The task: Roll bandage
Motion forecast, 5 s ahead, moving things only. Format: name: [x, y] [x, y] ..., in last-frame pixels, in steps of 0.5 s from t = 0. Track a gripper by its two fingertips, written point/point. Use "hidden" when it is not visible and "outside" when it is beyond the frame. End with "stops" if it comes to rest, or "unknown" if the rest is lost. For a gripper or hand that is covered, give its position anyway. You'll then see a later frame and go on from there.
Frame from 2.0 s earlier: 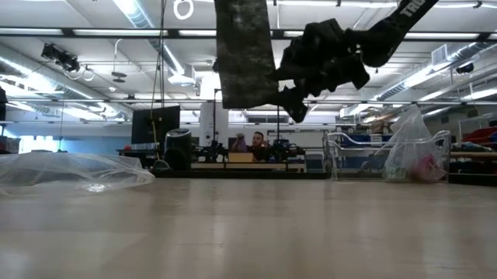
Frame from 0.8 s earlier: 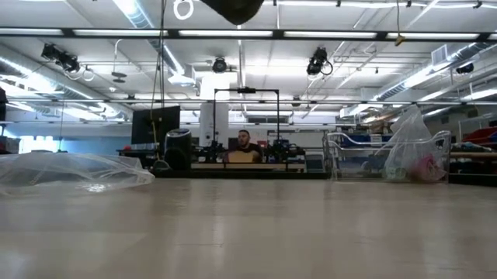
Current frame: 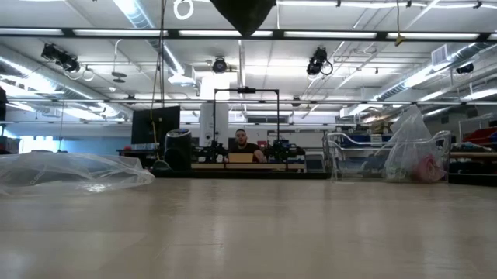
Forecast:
dark camouflage bandage: [244, 10] [255, 12] [279, 7] [302, 5] [316, 11] [330, 17] [322, 17] [300, 17] [227, 9] hidden hidden
robot's left gripper: outside outside outside outside outside [301, 17]/[301, 15] [282, 16]/[283, 15] [266, 12]/[266, 11] outside outside outside

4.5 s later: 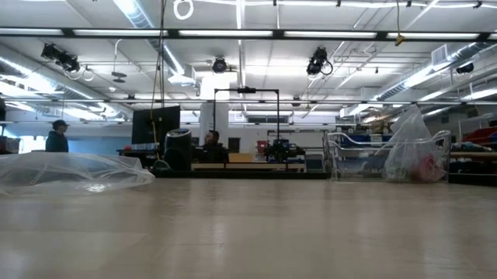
dark camouflage bandage: hidden hidden hidden [185, 21] [143, 63] [156, 45] [191, 54] [213, 53] [217, 51] [210, 49] [203, 47]
robot's right gripper: outside outside outside outside outside outside outside/[223, 7] [210, 48]/[231, 64] [213, 48]/[231, 66] [211, 44]/[226, 63] [189, 79]/[203, 97]

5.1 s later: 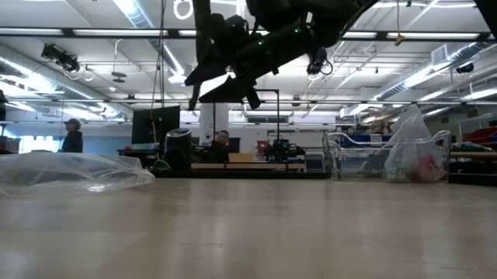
dark camouflage bandage: [201, 47] [197, 49] [195, 52] hidden hidden [246, 2] [267, 9] [279, 21] [276, 17] [269, 10] [262, 3]
robot's left gripper: outside outside outside outside outside outside outside [253, 32]/[253, 31] [272, 25]/[273, 23] outside outside
robot's right gripper: [186, 81]/[200, 98] [194, 71]/[200, 77] [199, 78]/[214, 91] [189, 72]/[189, 73] outside outside outside outside outside outside outside

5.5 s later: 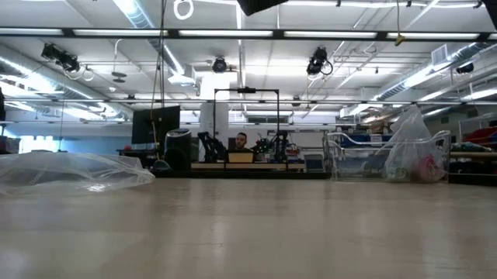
dark camouflage bandage: [260, 4] [271, 8] [282, 12] [266, 26] [233, 46] [217, 12] [197, 15] [194, 13] [185, 10] [163, 9] hidden
robot's right gripper: outside outside/[271, 10] outside/[289, 15] outside/[289, 0] outside outside outside outside outside/[195, 20] outside outside

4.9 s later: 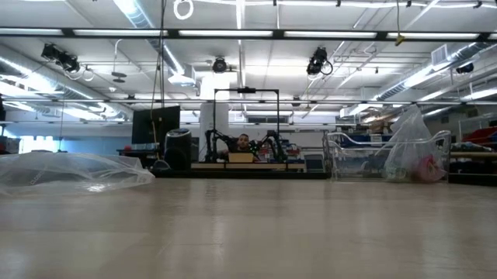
dark camouflage bandage: hidden hidden hidden [260, 4] [283, 9] hidden hidden hidden hidden [287, 8] hidden

